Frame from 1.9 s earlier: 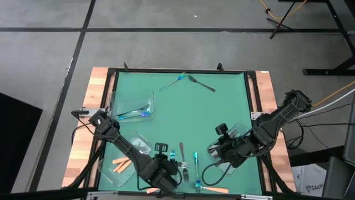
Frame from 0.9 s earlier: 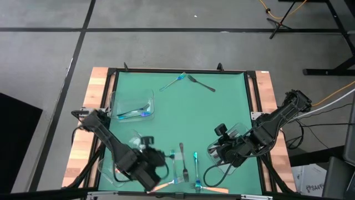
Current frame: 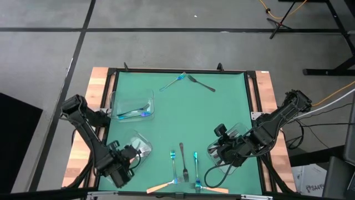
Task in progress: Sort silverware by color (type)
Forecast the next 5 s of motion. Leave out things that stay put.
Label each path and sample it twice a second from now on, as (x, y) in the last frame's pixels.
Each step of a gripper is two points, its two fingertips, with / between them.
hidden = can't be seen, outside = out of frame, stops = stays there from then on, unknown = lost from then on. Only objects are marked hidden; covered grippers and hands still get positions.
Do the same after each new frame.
wooden-handled fork: (132, 159) (131, 159) (131, 161) (132, 165) stops
robot's left gripper: (126, 159)/(127, 161) (126, 158)/(127, 160) (123, 157)/(124, 159) (121, 156)/(124, 161) (117, 160)/(120, 164) (122, 169)/(125, 174) (146, 175)/(151, 177) (171, 178)/(175, 178) (179, 181)/(184, 182) (174, 172)/(179, 173) (172, 163)/(177, 164)

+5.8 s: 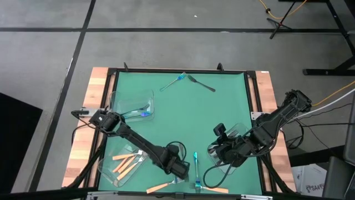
robot's left gripper: (172, 165)/(178, 166) (172, 162)/(177, 163) (171, 163)/(176, 164) (172, 163)/(177, 165) (174, 163)/(176, 164) (176, 162)/(176, 163) (177, 160)/(177, 160) (172, 144)/(172, 144) (174, 122)/(174, 122) (168, 93)/(168, 93) (154, 75)/(154, 75)
robot's right gripper: (214, 147)/(212, 144) (214, 147)/(212, 144) (213, 147)/(212, 144) (213, 147)/(212, 144) (213, 147)/(212, 144) (213, 147)/(212, 144) (213, 147)/(212, 144) (213, 147)/(212, 144) (211, 144)/(210, 141) (203, 124)/(203, 121) (201, 103)/(201, 101)

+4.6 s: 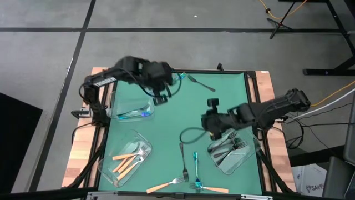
iridescent blue fork: hidden hidden (137, 93) (134, 104) (133, 108) stops
robot's left gripper: (165, 87)/(165, 87) (150, 77)/(150, 77) (138, 91)/(138, 91) (134, 104)/(134, 104) (134, 107)/(134, 108) (134, 108)/(134, 109) (134, 107)/(134, 110) (134, 106)/(135, 110) (135, 106)/(136, 110) stops
robot's right gripper: (202, 119)/(202, 116) (200, 100)/(201, 97) (199, 84)/(200, 81) (204, 74)/(205, 72) (207, 71)/(208, 69) (206, 72)/(207, 70) (206, 72)/(207, 70) (206, 73)/(207, 70) (201, 69)/(204, 63) (199, 74)/(202, 69) (199, 81)/(202, 77)

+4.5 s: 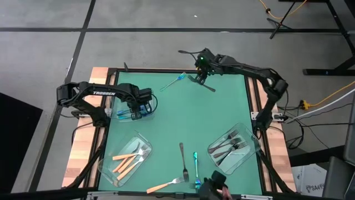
black fork: (201, 83) (201, 83) (201, 83) (201, 83) (201, 84) (200, 84) (194, 88) (186, 91) (169, 91) (159, 89) (157, 88)
robot's left gripper: (136, 106)/(137, 109) (137, 106)/(138, 109) (137, 106)/(138, 109) (137, 105)/(138, 109) (138, 107)/(139, 110) (142, 104)/(144, 107) (147, 105)/(149, 108) (154, 103)/(156, 106) (161, 102)/(163, 104) (159, 96)/(162, 98) (159, 96)/(162, 99)
robot's right gripper: (199, 74)/(202, 69) (199, 81)/(202, 77) (199, 85)/(202, 81) (199, 84)/(200, 83) (199, 85)/(199, 85) (197, 86)/(197, 86) (193, 88)/(193, 88) (185, 92)/(185, 92) (168, 91)/(168, 91) (157, 88)/(157, 88) (157, 88)/(157, 88)

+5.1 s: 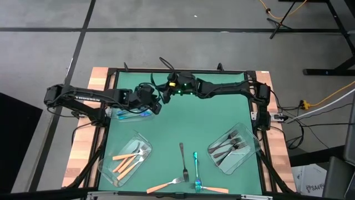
black fork: (156, 88) (154, 81) (153, 79) (152, 80) (151, 81) (152, 79) (153, 78) (153, 79) (154, 81) (155, 85) (169, 94)
robot's left gripper: (158, 96)/(161, 99) (149, 89)/(152, 91) (149, 85)/(152, 88) (151, 87)/(153, 89) (154, 90)/(157, 93) (154, 91)/(155, 93) (154, 91)/(154, 91) (154, 91)/(154, 91) (154, 93)/(154, 93) (155, 96)/(155, 96) (166, 104)/(166, 104)
robot's right gripper: (156, 87)/(156, 87) (153, 80)/(153, 80) (151, 81)/(151, 81) (151, 82)/(151, 82) (151, 81)/(151, 81) (152, 77)/(152, 77) (152, 76)/(152, 76) (151, 79)/(152, 78) (151, 88)/(151, 86) (158, 87)/(159, 84) (182, 81)/(184, 78)

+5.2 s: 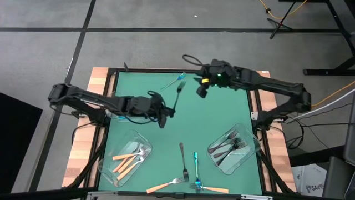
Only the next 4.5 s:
black fork: (177, 97) (199, 110) (210, 123) (221, 135) (226, 140) (225, 141) stops
robot's left gripper: (175, 111)/(175, 111) (195, 124)/(195, 124) (215, 144)/(215, 144) (218, 152)/(218, 152) (218, 148)/(218, 149) (218, 148)/(218, 148) (218, 147)/(218, 149) (218, 147)/(218, 149) (218, 147)/(218, 149) (218, 153)/(218, 155)
robot's right gripper: (193, 78)/(195, 75) (213, 77)/(215, 73) (225, 78)/(227, 74) stops

